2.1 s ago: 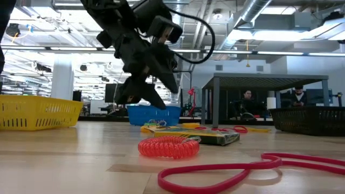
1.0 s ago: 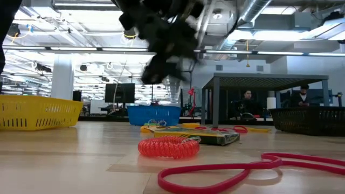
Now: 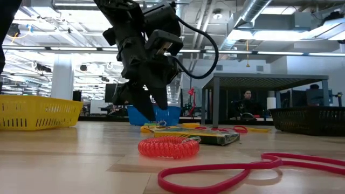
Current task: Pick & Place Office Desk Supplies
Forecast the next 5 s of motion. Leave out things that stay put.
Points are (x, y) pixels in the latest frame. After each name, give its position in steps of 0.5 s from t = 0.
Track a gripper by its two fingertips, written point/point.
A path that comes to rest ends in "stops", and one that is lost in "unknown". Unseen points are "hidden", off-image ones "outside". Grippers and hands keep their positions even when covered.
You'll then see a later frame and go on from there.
yellow crayon box: (193, 135) (193, 135) (195, 121) (199, 84) (203, 47) hidden hidden hidden hidden hidden hidden
robot's left gripper: (154, 118)/(164, 107) (159, 118)/(169, 108) (161, 133)/(172, 122) (165, 128)/(165, 128) (190, 46)/(190, 46) outside outside outside outside outside outside

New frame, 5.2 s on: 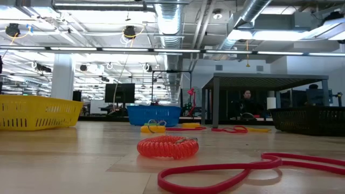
yellow crayon box: hidden hidden (318, 20) (320, 49) (316, 66) (313, 84) (310, 99) (308, 104) (307, 105) hidden hidden
robot's right gripper: outside outside (315, 21)/(316, 23) (306, 54)/(308, 55) (304, 77)/(306, 78) (301, 92)/(304, 93) (297, 102)/(300, 102) (290, 111)/(300, 112) (292, 99)/(307, 103) (297, 88)/(308, 91) (252, 57)/(257, 64)

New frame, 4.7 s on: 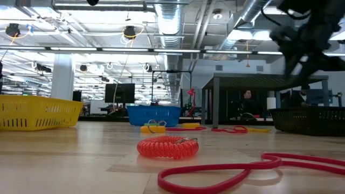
large red rubber band: (253, 171) (253, 171) (253, 171) (253, 171) (253, 171) (265, 164) (265, 156) (260, 151) (263, 146) (235, 93) (199, 29)
robot's right gripper: (284, 81)/(293, 86) (236, 41)/(239, 48) (226, 30)/(226, 41) (283, 97)/(272, 107) (278, 119)/(263, 122) (269, 143)/(255, 142) (281, 172)/(265, 167) (274, 170)/(273, 170) (256, 120)/(256, 120) (225, 46)/(225, 46) outside

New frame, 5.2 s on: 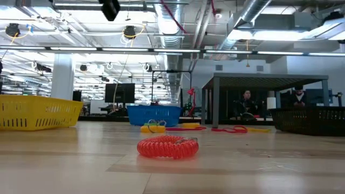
large red rubber band: (186, 8) hidden hidden hidden hidden hidden (56, 35) (38, 68) (43, 82) hidden hidden
robot's left gripper: outside outside outside outside outside outside (55, 34)/(55, 34) (49, 66)/(49, 66) (46, 87)/(46, 87) (48, 92)/(47, 88) (49, 92)/(47, 86)

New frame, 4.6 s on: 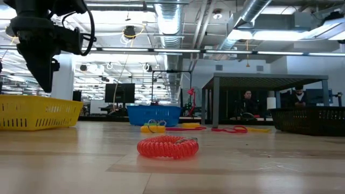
red spiral coil keychain: (168, 147) (168, 147) (168, 147) (168, 147) (168, 147) (168, 147) (168, 147) (168, 147) (165, 146) (156, 128) (162, 51)
robot's left gripper: (50, 92)/(49, 86) (57, 82)/(55, 74) (107, 1)/outside (146, 18)/(128, 10) (153, 56)/(125, 52) (164, 97)/(132, 99) (178, 101)/(148, 108) (171, 136)/(140, 149) (153, 152)/(135, 157) (126, 146)/(124, 147) (160, 9)/(159, 8)

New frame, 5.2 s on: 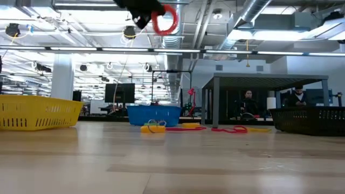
red spiral coil keychain: (164, 19) (161, 47) (157, 75) (155, 92) (153, 93) (153, 95) hidden hidden hidden hidden hidden
robot's left gripper: (162, 11)/(162, 10) (158, 33)/(158, 33) (159, 72)/(159, 72) (157, 87)/(158, 87) (156, 88)/(156, 88) (155, 89)/(156, 87) (152, 91)/(159, 85) (157, 66)/(154, 61) (156, 98)/(154, 98) (162, 118)/(159, 120) (162, 125)/(159, 127)

